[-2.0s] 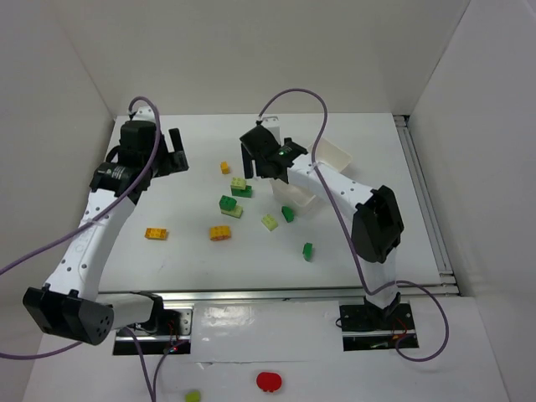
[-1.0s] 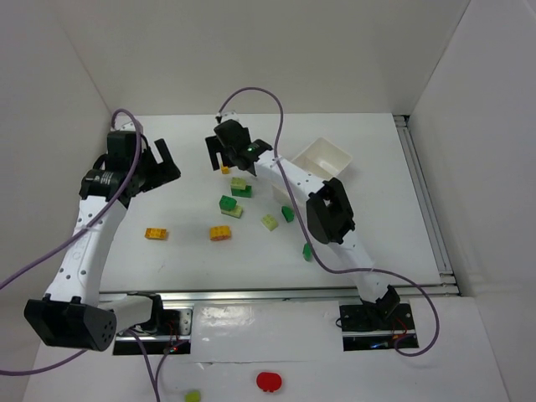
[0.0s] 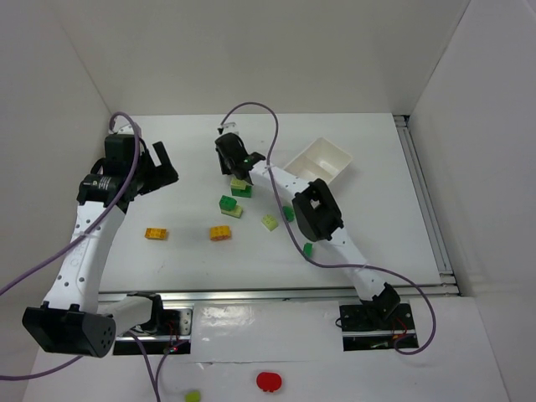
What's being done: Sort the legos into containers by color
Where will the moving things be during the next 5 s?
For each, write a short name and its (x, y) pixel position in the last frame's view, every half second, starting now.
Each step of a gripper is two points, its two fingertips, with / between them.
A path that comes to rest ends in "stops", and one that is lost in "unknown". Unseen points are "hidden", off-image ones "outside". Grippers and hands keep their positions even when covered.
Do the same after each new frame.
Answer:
large orange brick: (220, 233) (220, 233) (220, 233) (220, 233) (220, 233) (220, 233) (220, 233) hidden hidden (330, 168) hidden
robot's left gripper: (146, 184)/(175, 173) (155, 194)/(182, 185) (162, 194)/(188, 186) (160, 191)/(186, 181) (142, 196)/(168, 183) (139, 196)/(165, 182) (139, 196)/(165, 182) (140, 196)/(166, 182) (144, 197)/(169, 184) (145, 197)/(171, 184) (132, 191)/(157, 175)
robot's right gripper: (225, 166)/(231, 165) (308, 128)/(315, 130) (323, 154)/(329, 156) (316, 145)/(331, 149) (224, 212)/(243, 199) (223, 242)/(236, 224) (215, 230)/(221, 221) (247, 180)/(256, 175) (324, 151)/(333, 153) (315, 142)/(332, 145) (208, 190)/(226, 177)

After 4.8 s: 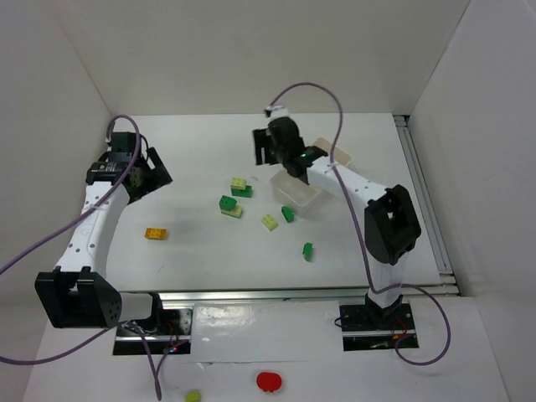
long orange brick: (156, 234) (156, 234) hidden hidden hidden hidden hidden hidden (323, 158) stops
robot's left gripper: (140, 196)/(166, 182) (124, 171)/(149, 153) (125, 157)/(150, 138) (130, 164)/(155, 146) (128, 164)/(153, 145) (137, 166)/(162, 150) (150, 176)/(175, 162) (152, 178)/(176, 164) stops
robot's right gripper: (257, 154)/(276, 150) (182, 233)/(196, 214) (164, 243)/(177, 222) (154, 232)/(159, 225) (179, 215)/(185, 208) (304, 139)/(314, 140) (322, 152)/(331, 155) (318, 147)/(336, 151) (288, 164)/(308, 162) (257, 221)/(275, 212) (265, 225)/(273, 221)

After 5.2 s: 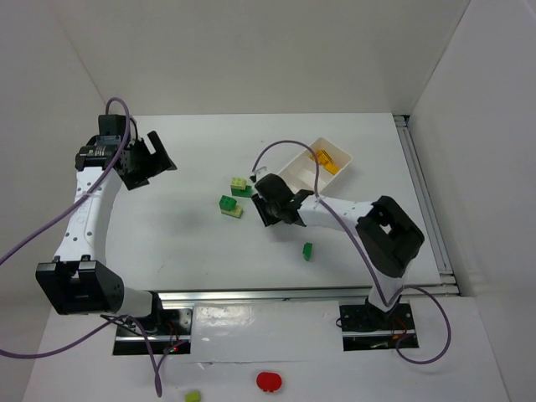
lime brick: hidden hidden (307, 175) (301, 173) (301, 173) (301, 173) (301, 173) (301, 173) (301, 173) (301, 171) (301, 164)
robot's right gripper: (265, 217)/(273, 213) (307, 161)/(316, 162) (301, 164)/(321, 167) (299, 191)/(321, 191) (304, 242)/(326, 245) (307, 248)/(313, 249) (304, 174)/(311, 175) (287, 171)/(306, 172) (274, 206)/(291, 201) (278, 228)/(297, 223) (283, 213)/(291, 211)

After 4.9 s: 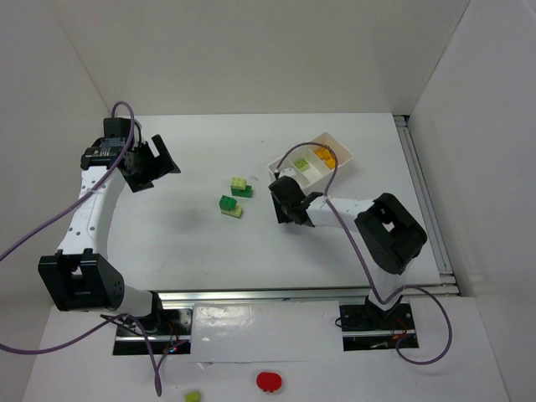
square green brick: (227, 203) (227, 203) (227, 203) (227, 203) (227, 203) hidden (228, 203) (242, 197) (252, 194) stops
flat green plate: (231, 214) (231, 214) (231, 214) (231, 214) (231, 214) (231, 214) (230, 216) (241, 212) (248, 213) stops
small lime brick: (237, 212) (237, 212) (237, 212) (237, 212) (237, 212) (237, 212) (236, 214) (248, 210) (257, 211) stops
small lime and green brick: (226, 209) (226, 209) (226, 209) (226, 209) (226, 209) (226, 209) (226, 209) (238, 203) (247, 202) stops
robot's left gripper: (154, 184)/(178, 171) (150, 184)/(175, 171) (157, 187)/(181, 175) (163, 192)/(187, 181) (160, 191)/(185, 181) (158, 191)/(183, 180) (161, 188)/(185, 178) (213, 181)/(224, 182) (236, 180)/(242, 188) (246, 194)/(249, 202) (248, 198)/(248, 200)
robot's right gripper: (282, 214)/(293, 212) (272, 181)/(279, 180) (286, 157)/(293, 157) (279, 159)/(293, 159) (225, 202)/(241, 189) (224, 208)/(234, 197) (225, 205)/(232, 199) (254, 178)/(258, 175) (256, 193)/(258, 190) stops

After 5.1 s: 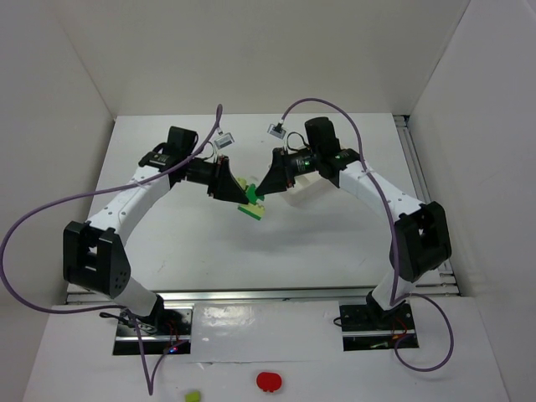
square green brick: (253, 193) (274, 160) (282, 169) (294, 186) stops
flat green plate: (249, 213) (246, 210) (238, 201) (238, 199) (239, 197) (239, 193) (237, 193) (240, 193) (247, 194) (255, 192) (258, 189)
small lime brick: (258, 211) (255, 208) (247, 198) (246, 196) (248, 195) (248, 191) (246, 190) (248, 190) (251, 190) (260, 190) (264, 189)
small lime and green brick: (248, 202) (245, 200) (237, 191) (237, 189) (238, 186) (239, 182) (236, 181) (235, 180) (232, 176) (219, 192) (213, 201)
robot's left gripper: (248, 198)/(248, 200) (243, 196)/(244, 198) (233, 188)/(236, 189) (233, 187)/(235, 188) (233, 185)/(235, 186) (235, 180)/(237, 181) (234, 180)/(236, 180) (233, 180)/(235, 180) (228, 175)/(232, 174) (209, 198)/(215, 196) (204, 189)/(226, 185)
robot's right gripper: (255, 193)/(256, 190) (274, 162)/(278, 161) (279, 168)/(288, 168) (282, 172)/(299, 171) (265, 163)/(280, 159) (247, 187)/(254, 180) (245, 189)/(246, 187) (243, 191)/(246, 189) (250, 192)/(256, 189) (261, 189)/(268, 187) (263, 188)/(271, 187)

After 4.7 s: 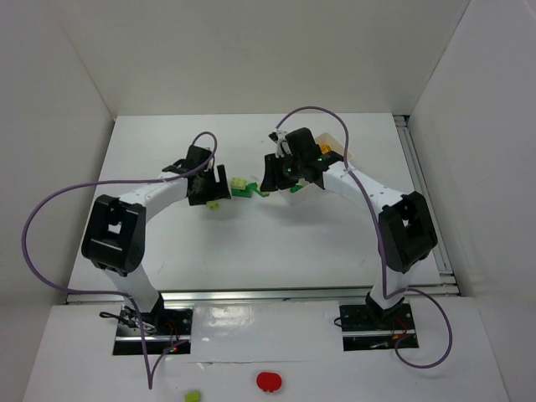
flat green plate: (259, 190) (257, 188) (254, 188) (251, 189) (252, 190) (249, 192) (247, 189) (259, 180) (281, 169) (296, 173) hidden
small lime brick: (265, 189) (263, 188) (261, 187) (257, 186) (258, 186) (274, 172) hidden (311, 175) (311, 175) (311, 175) hidden
robot's left gripper: (206, 202)/(227, 197) (215, 171)/(234, 169) (243, 188)/(252, 189) (248, 187)/(253, 189) (250, 186)/(253, 187) (248, 186)/(250, 187) (245, 189)/(248, 189) (260, 174)/(265, 174) (277, 163)/(284, 162) (281, 164)/(296, 163) (223, 157)/(239, 154)
robot's right gripper: (262, 189)/(270, 187) (263, 189)/(270, 187) (258, 183)/(263, 181) (257, 186)/(259, 185) (258, 186)/(261, 185) (272, 171)/(277, 171) (297, 147)/(306, 149) (302, 157)/(320, 160) (310, 159)/(331, 162) (338, 147)/(360, 155) (284, 164)/(306, 162)

